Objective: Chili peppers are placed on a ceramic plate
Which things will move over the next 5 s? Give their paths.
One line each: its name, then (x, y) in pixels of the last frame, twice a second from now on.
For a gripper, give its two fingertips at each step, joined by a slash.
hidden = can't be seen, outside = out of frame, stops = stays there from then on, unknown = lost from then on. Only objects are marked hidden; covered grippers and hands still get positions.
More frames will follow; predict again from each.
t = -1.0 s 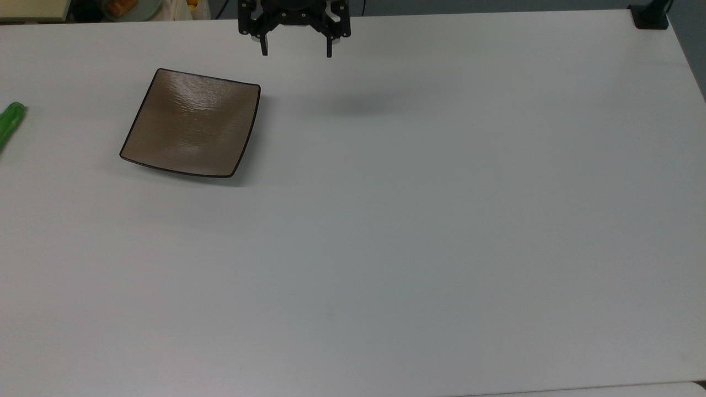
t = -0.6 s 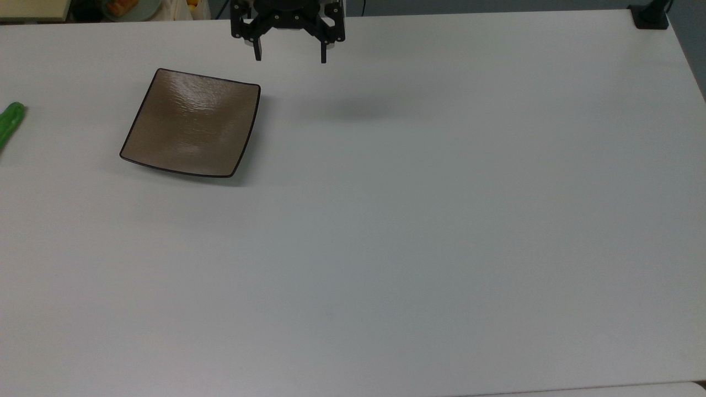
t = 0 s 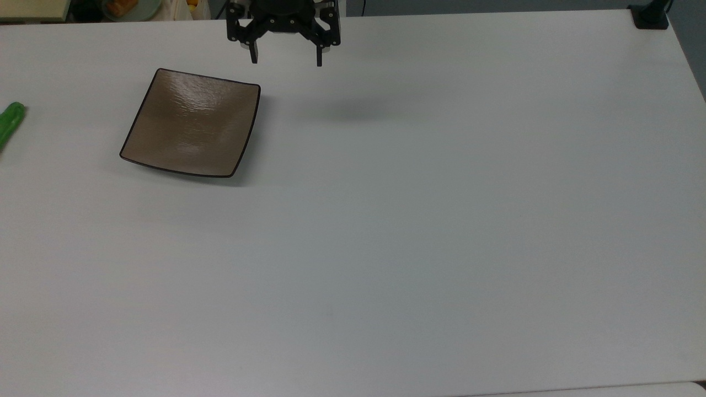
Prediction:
gripper: (260, 57)/(319, 59) (201, 54)/(260, 63) (128, 77)/(186, 94) (53, 92)/(111, 113) (23, 108)/(76, 131) outside/(32, 121) outside/(24, 138) outside/(25, 139) outside/(20, 135) outside/(14, 144) outside/(6, 148)

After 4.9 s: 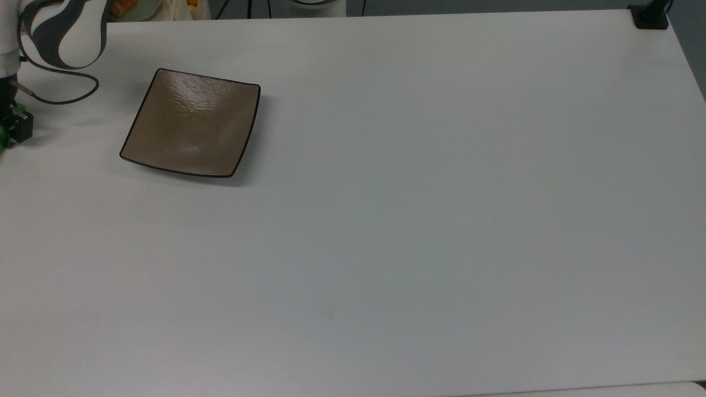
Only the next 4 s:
green chili pepper: (3, 130) (0, 135) (6, 131) (69, 128) (137, 123) (184, 130) (194, 133) stops
gripper: outside/(10, 149) outside/(2, 151) outside/(14, 149) (53, 113)/(69, 117) (143, 121)/(159, 123) (179, 117)/(200, 119) (164, 109)/(209, 113) (180, 82)/(230, 81) (214, 54)/(271, 53)

